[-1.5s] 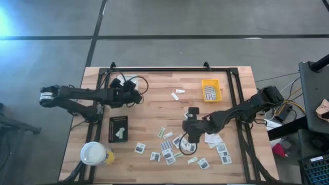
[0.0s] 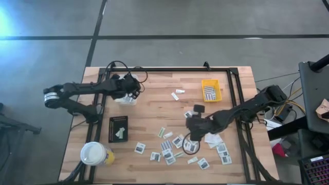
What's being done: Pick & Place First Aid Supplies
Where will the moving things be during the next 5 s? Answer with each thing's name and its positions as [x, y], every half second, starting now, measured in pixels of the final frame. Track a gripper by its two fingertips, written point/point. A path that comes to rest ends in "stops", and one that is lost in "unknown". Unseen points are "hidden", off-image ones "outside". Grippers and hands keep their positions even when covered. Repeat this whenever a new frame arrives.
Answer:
robot's left gripper: [128, 83]/[130, 84] [140, 90]/[142, 92] [159, 100]/[160, 102] [165, 116]/[165, 119] [162, 128]/[162, 130] [160, 133]/[159, 135] stops
robot's right gripper: [188, 122]/[188, 120] [189, 123]/[189, 121] [192, 123]/[192, 121] [194, 122]/[194, 121] [183, 126]/[183, 125] [179, 125]/[179, 123] [173, 129]/[173, 127] [168, 132]/[168, 131] [166, 134]/[166, 133] stops

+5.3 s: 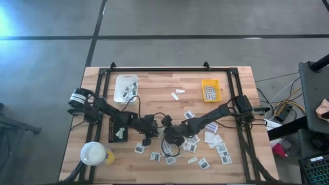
robot's left gripper: [158, 134]/[158, 137] [158, 134]/[158, 137] [159, 134]/[159, 137] [157, 134]/[158, 136] [160, 135]/[160, 137] [161, 136]/[161, 139] [161, 134]/[161, 137] [162, 133]/[162, 135] [162, 132]/[162, 135] [163, 132]/[163, 134] [157, 127]/[157, 130]
robot's right gripper: [165, 132]/[164, 131] [164, 133]/[163, 132] [163, 133]/[162, 132] [163, 134]/[162, 133] [165, 135]/[164, 134] [166, 135]/[165, 134] [166, 137]/[166, 137] [166, 138]/[166, 137] [167, 139]/[166, 138] [166, 137]/[166, 137] [166, 136]/[166, 136]

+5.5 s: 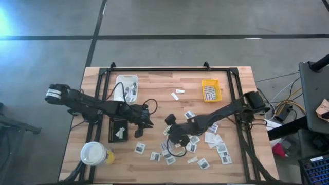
green and white sachet: [167, 131] [168, 131] [170, 131] [169, 132] [167, 133] [166, 133] [165, 130] [165, 130] [162, 131] [157, 131] [148, 129]
robot's left gripper: [153, 125]/[153, 127] [152, 129]/[152, 132] [156, 130]/[155, 133] [159, 129]/[159, 133] [163, 128]/[161, 134] [165, 128]/[163, 135] [165, 128]/[164, 134] [165, 131]/[165, 131] [164, 131]/[164, 131] [157, 130]/[157, 130] [143, 128]/[143, 128]
robot's right gripper: [168, 133]/[168, 133] [177, 129]/[177, 129] [172, 131]/[172, 131] [171, 134]/[171, 134] [168, 135]/[168, 135] [166, 134]/[166, 134] [166, 130]/[166, 130] [166, 130]/[166, 130] [166, 130]/[166, 129] [170, 132]/[170, 128] [171, 132]/[171, 129]

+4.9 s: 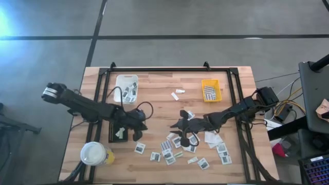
green and white sachet: [148, 129] hidden hidden hidden hidden hidden [117, 132] stops
robot's left gripper: [147, 129]/[147, 129] [131, 125]/[131, 125] [122, 128]/[122, 128] [124, 131]/[124, 131] [119, 130]/[121, 132] [117, 130]/[119, 132] [139, 132]/[139, 135] [148, 137]/[148, 140] [157, 136]/[156, 139] [155, 153]/[154, 156] [155, 157]/[154, 160]
robot's right gripper: [170, 132]/[170, 128] [171, 131]/[171, 129] [171, 134]/[171, 131] [171, 134]/[171, 132] [171, 134]/[171, 132] [171, 134]/[171, 132] [173, 138]/[173, 136] [179, 139]/[178, 138] [185, 134]/[185, 132] stops

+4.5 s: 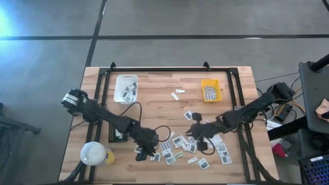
square white packet with dark print: [155, 157] [156, 153] [157, 150] [159, 142] [163, 132] [166, 128] stops
robot's left gripper: [155, 153]/[154, 156] [155, 157]/[154, 160] [155, 152]/[154, 155] [156, 140]/[156, 143] [160, 130]/[161, 133] [163, 127]/[165, 129] [164, 127]/[165, 129] stops
robot's right gripper: [186, 135]/[186, 134] [185, 136]/[185, 135] [185, 135]/[185, 133] [185, 135]/[185, 133] [185, 135]/[185, 133] [180, 133]/[180, 132] [177, 132]/[176, 130] [174, 132]/[172, 130] [172, 128]/[171, 126] stops

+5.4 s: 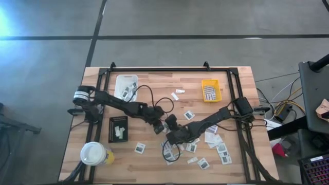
square white packet with dark print: [166, 127] [166, 127] [166, 128] [166, 128] hidden hidden hidden [166, 130] [169, 129] [175, 134] [177, 137]
robot's left gripper: [161, 122]/[163, 124] [161, 122]/[162, 124] [161, 123]/[162, 125] [160, 124]/[162, 126] [161, 127]/[162, 129] [160, 128]/[161, 130] [163, 128]/[164, 130] [160, 122]/[161, 124] [159, 124]/[159, 127] [163, 125]/[163, 129] [166, 131]/[165, 134]
robot's right gripper: [170, 128]/[169, 126] [170, 128]/[169, 127] [168, 128]/[167, 126] [169, 130]/[168, 129] [169, 131]/[168, 129] [168, 131]/[167, 129] [168, 130]/[168, 130] [169, 131]/[169, 131] [173, 129]/[173, 129] [182, 132]/[182, 132] [179, 139]/[179, 139]

